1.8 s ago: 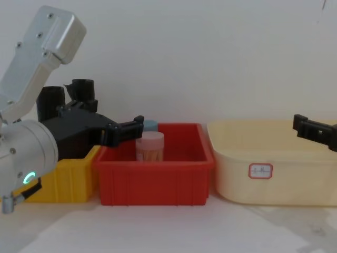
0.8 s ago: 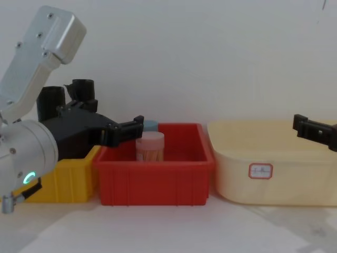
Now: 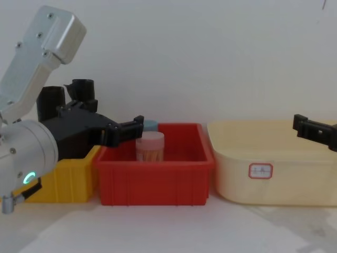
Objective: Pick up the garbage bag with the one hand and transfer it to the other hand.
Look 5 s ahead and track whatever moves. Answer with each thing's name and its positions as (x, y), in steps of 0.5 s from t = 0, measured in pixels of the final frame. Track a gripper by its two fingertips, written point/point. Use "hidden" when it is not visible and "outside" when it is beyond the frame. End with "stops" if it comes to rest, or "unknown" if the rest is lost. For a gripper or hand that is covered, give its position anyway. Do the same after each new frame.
robot's left gripper: (97, 105)/(141, 124) (98, 102)/(142, 121) (85, 87)/(128, 106) (13, 90)/(59, 108) outside/(23, 128) outside/(21, 142) outside/(41, 118) (10, 101)/(53, 110) (14, 105)/(55, 115) (21, 121)/(59, 132) (34, 129)/(68, 139)
robot's right gripper: (293, 116)/outside (291, 116)/outside (269, 100)/(310, 94) (235, 71)/(271, 70) (200, 48)/(236, 49) (175, 39)/(210, 41) (158, 36)/(193, 37) (156, 34)/(190, 36) (157, 34)/(191, 36) (155, 32)/(190, 34) (148, 27)/(183, 29)

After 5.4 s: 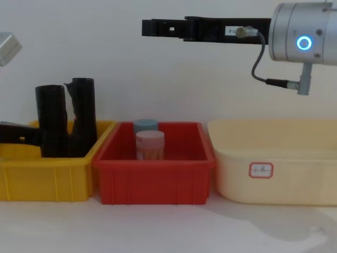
robot's left gripper: (39, 132)/(72, 141) (38, 126)/(71, 136) (43, 122)/(76, 132) (48, 122)/(75, 130) (54, 123)/(69, 128) stops
robot's right gripper: (142, 21)/(178, 24) (137, 18)/(173, 21) (137, 14)/(174, 18) (139, 15)/(176, 19) (146, 42)/(180, 44) (139, 72)/(171, 76) (127, 95)/(157, 97) (121, 115)/(151, 113) (127, 125)/(156, 122) (130, 134)/(159, 130) (133, 136)/(157, 133)

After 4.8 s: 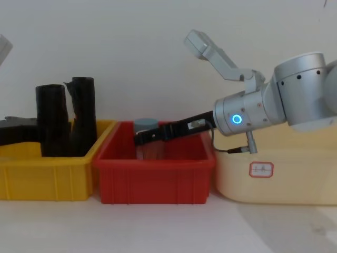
black garbage bag roll: (54, 133) (54, 133) (54, 133) (54, 133) (54, 133) (54, 133) (54, 131) (54, 128) (64, 115) (89, 89) (115, 63)
pink-lidded toothpick jar: (150, 154) (152, 153) (155, 146) (172, 117) (214, 87) (268, 90) (285, 106) (279, 132) (274, 147) stops
robot's left gripper: (55, 123)/(68, 127) (55, 123)/(68, 127) (55, 123)/(68, 127) (55, 123)/(68, 127) (55, 123)/(68, 127) (55, 123)/(68, 127) (55, 123)/(68, 127) (55, 123)/(68, 127) (54, 102)/(67, 106) (65, 51)/(77, 55) (113, 48)/(123, 50)
robot's right gripper: (131, 136)/(159, 132) (135, 136)/(154, 134) (137, 129)/(156, 126) (156, 100)/(176, 95) (197, 72)/(220, 65) (254, 71)/(278, 63) (274, 77)/(299, 69) (268, 74)/(304, 63) stops

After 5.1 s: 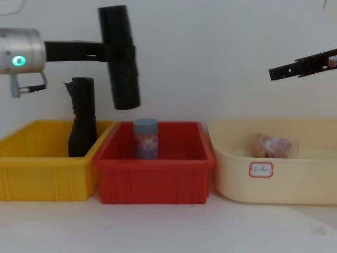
black garbage bag roll: (120, 57) (175, 60) (207, 59) (215, 57) stops
robot's left gripper: (124, 50)/(135, 52) (182, 54)/(191, 56) (212, 53)/(221, 55) (220, 52)/(229, 54) (223, 51)/(231, 53) stops
robot's right gripper: (268, 71)/(305, 60) (274, 41)/(312, 31) (270, 7)/(308, 1) (256, 8)/(291, 6) (239, 0)/(273, 1) outside outside outside (195, 9)/(225, 8) (190, 18)/(221, 14) (187, 21)/(218, 17)

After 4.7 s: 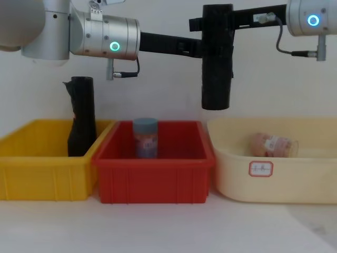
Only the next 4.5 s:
black garbage bag roll: (217, 57) (217, 57) (217, 57) (217, 57) (217, 57) (223, 58) (230, 60) (251, 72) (285, 102) (322, 160)
robot's left gripper: (223, 51)/(232, 53) (223, 51)/(232, 53) (223, 51)/(232, 53) (223, 51)/(232, 53) (223, 51)/(232, 53) (223, 51)/(233, 54) (218, 50)/(238, 55) stops
robot's right gripper: (189, 20)/(219, 16) (187, 21)/(217, 17) (189, 21)/(212, 18) (191, 21)/(210, 18) (192, 21)/(209, 18) (193, 21)/(210, 18) (198, 24)/(216, 21) (223, 31)/(242, 26) (255, 39)/(283, 32) (288, 48)/(329, 39)

